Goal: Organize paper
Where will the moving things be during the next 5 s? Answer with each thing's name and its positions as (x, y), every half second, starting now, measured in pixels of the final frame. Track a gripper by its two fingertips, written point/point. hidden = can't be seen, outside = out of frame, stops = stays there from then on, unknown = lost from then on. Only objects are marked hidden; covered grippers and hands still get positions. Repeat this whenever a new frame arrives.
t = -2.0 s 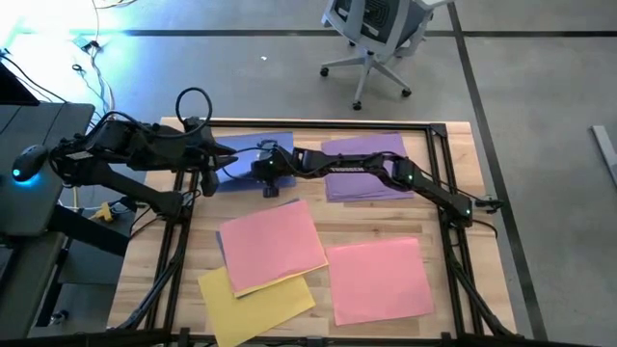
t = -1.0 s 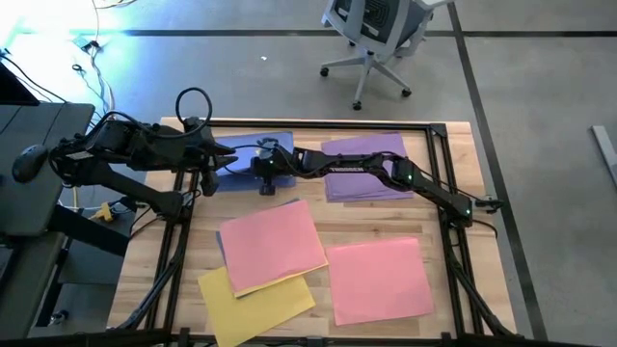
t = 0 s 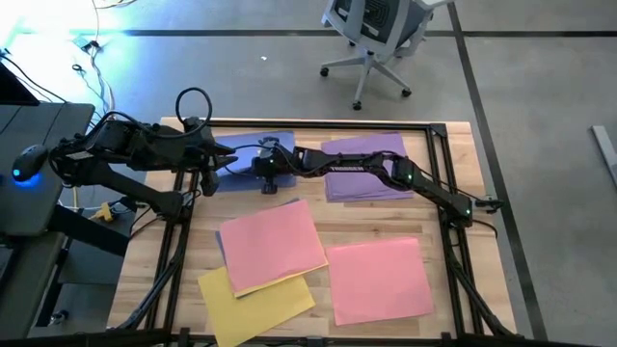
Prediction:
robot's left gripper: (235, 152)/(237, 156) (235, 151)/(237, 156) (235, 152)/(237, 156) (235, 152)/(237, 156) (235, 152)/(237, 156) (236, 152)/(238, 157) (227, 149)/(229, 153) (220, 156)/(222, 160) (255, 207)/(256, 211) (263, 214)/(265, 216) (271, 219)/(272, 222)
robot's right gripper: (254, 166)/(254, 166) (254, 168)/(254, 168) (256, 176)/(256, 176) (258, 180)/(258, 180) (256, 179)/(256, 178) (254, 185)/(255, 179) (255, 174)/(257, 167) (294, 195)/(295, 188) (312, 232)/(316, 228) (305, 264)/(302, 251) (307, 272)/(303, 259)

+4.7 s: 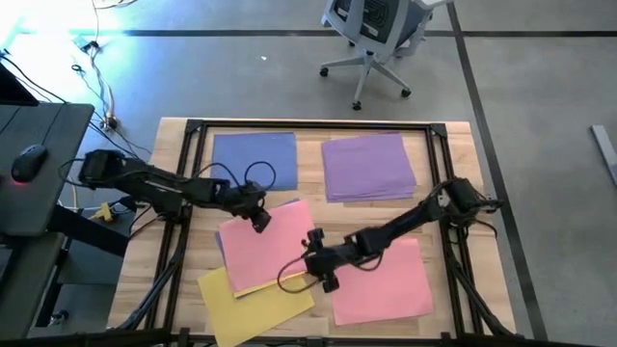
pink paper sheet: (272, 246) (271, 243) (270, 240) (274, 235) (300, 225) (364, 263) (373, 268) (381, 274) stops
robot's left gripper: (269, 215)/(270, 217) (271, 222)/(273, 224) (271, 222)/(273, 224) (275, 219)/(276, 221) (268, 184)/(268, 184) (267, 186)/(267, 186) (270, 196)/(270, 196) (270, 195)/(270, 195) (270, 195)/(270, 195) (269, 197)/(269, 197) (269, 202)/(269, 202)
robot's right gripper: (305, 271)/(301, 257) (306, 268)/(302, 255) (293, 265)/(292, 256) (296, 252)/(296, 252) (334, 220)/(334, 220) (387, 277)/(387, 277) (406, 292)/(406, 292) (413, 299)/(413, 299) (421, 295)/(418, 293) (428, 298)/(417, 286) (422, 313)/(420, 297)

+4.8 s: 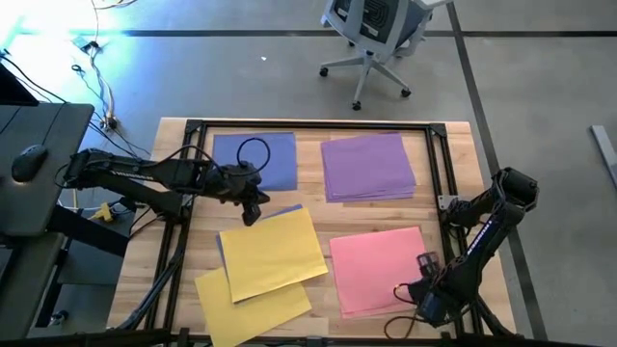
yellow paper sheet: (272, 254) (272, 254) (272, 253) (273, 252) (269, 244) (272, 235) (273, 233) stops
yellow paper sheet: (253, 300) (253, 300) (253, 300) (253, 300) (253, 300) (253, 300) (253, 300) (254, 293) (256, 280) (248, 261) (254, 264)
blue paper sheet: (268, 249) (268, 249) (268, 249) (269, 248) hidden (272, 231) stops
robot's left gripper: (269, 199)/(269, 199) (266, 208)/(266, 209) (248, 254)/(248, 255) (238, 253)/(238, 253) (236, 228)/(236, 228) (227, 270)/(227, 270) (223, 306)/(223, 306) (215, 294)/(215, 294) (220, 275)/(220, 275) (218, 270)/(218, 270) (234, 273)/(234, 273)
robot's right gripper: (436, 297)/(430, 280) (367, 303)/(366, 289) (307, 248)/(307, 236) (292, 240)/(293, 235) (296, 234)/(297, 232) (298, 224)/(300, 223) (285, 233)/(285, 231) (295, 290)/(295, 288) (299, 291)/(299, 291) (301, 297)/(301, 297) (297, 279)/(297, 279)

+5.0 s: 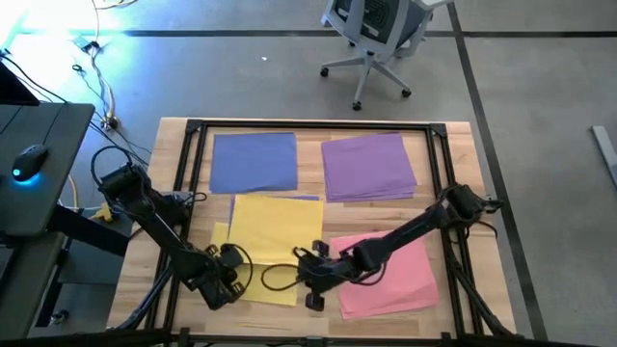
yellow paper sheet: (276, 231) (278, 238) (277, 239) (277, 239) (276, 232) (264, 259) (270, 280) (272, 286) (270, 283) (268, 280) (265, 268)
robot's left gripper: (234, 273)/(234, 273) (239, 287)/(239, 287) (237, 303)/(237, 303) (239, 314)/(239, 314) (239, 318)/(239, 318) (220, 292)/(220, 292) (220, 275)/(220, 275) (227, 266)/(227, 266) (229, 252)/(229, 252) (233, 246)/(233, 246) (235, 245)/(235, 245)
robot's right gripper: (297, 279)/(297, 279) (299, 286)/(299, 285) (291, 287)/(288, 277) (283, 276)/(281, 265) (282, 264)/(282, 264) (263, 273)/(263, 273) (275, 318)/(275, 318) (271, 309)/(271, 309) (260, 300)/(260, 300) (266, 312)/(266, 312) (259, 298)/(259, 298)

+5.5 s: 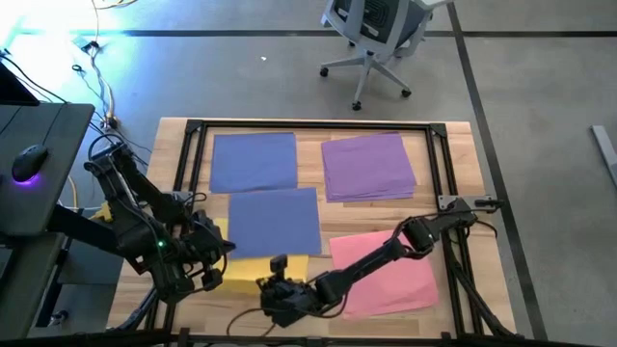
yellow paper sheet: (263, 254) (265, 253) (261, 254) (258, 242) (268, 256) (272, 270) (268, 272) (266, 271) (262, 270) stops
yellow paper sheet: (256, 254) (257, 255) (251, 254) (250, 241) (263, 246) (268, 255) (262, 257) (260, 255) (256, 254) (255, 254) (255, 264)
blue paper sheet: (274, 223) (274, 222) (275, 221) (273, 222) (279, 227) (282, 234) (279, 234) (277, 232) (275, 232) (274, 231) (271, 228)
robot's left gripper: (236, 245)/(236, 245) (230, 244)/(230, 244) (230, 236)/(230, 236) (222, 234)/(222, 234) (225, 250)/(225, 250) (232, 271)/(232, 271) (225, 265)/(225, 265) (211, 254)/(211, 254) (194, 247)/(194, 247) (197, 255)/(197, 255) (207, 273)/(207, 273)
robot's right gripper: (258, 282)/(258, 282) (270, 286)/(270, 286) (265, 286)/(265, 286) (254, 276)/(254, 276) (274, 290)/(274, 290) (280, 305)/(280, 304) (284, 317)/(286, 301) (310, 296)/(311, 294) (326, 292)/(326, 292) (311, 286)/(311, 286) (309, 282)/(309, 282)

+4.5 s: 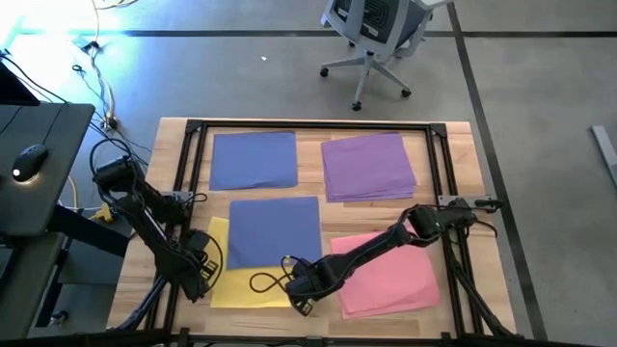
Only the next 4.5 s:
yellow paper sheet: (261, 269) (259, 266) (258, 266) (256, 264) (255, 263) (255, 263) (256, 258) (256, 252) (255, 251) (256, 264)
robot's left gripper: (197, 255)/(197, 255) (207, 273)/(207, 273) (200, 257)/(200, 257) (204, 258)/(204, 258) (203, 246)/(203, 246) (219, 218)/(219, 218) (229, 229)/(229, 229) (230, 217)/(230, 217) (222, 230)/(222, 230) (224, 243)/(224, 243)
robot's right gripper: (311, 286)/(311, 286) (309, 282)/(309, 282) (318, 286)/(318, 286) (306, 283)/(306, 283) (301, 275)/(301, 275) (273, 312)/(273, 312) (282, 294)/(282, 294) (281, 282)/(281, 282) (295, 263)/(295, 263) (292, 293)/(292, 293)

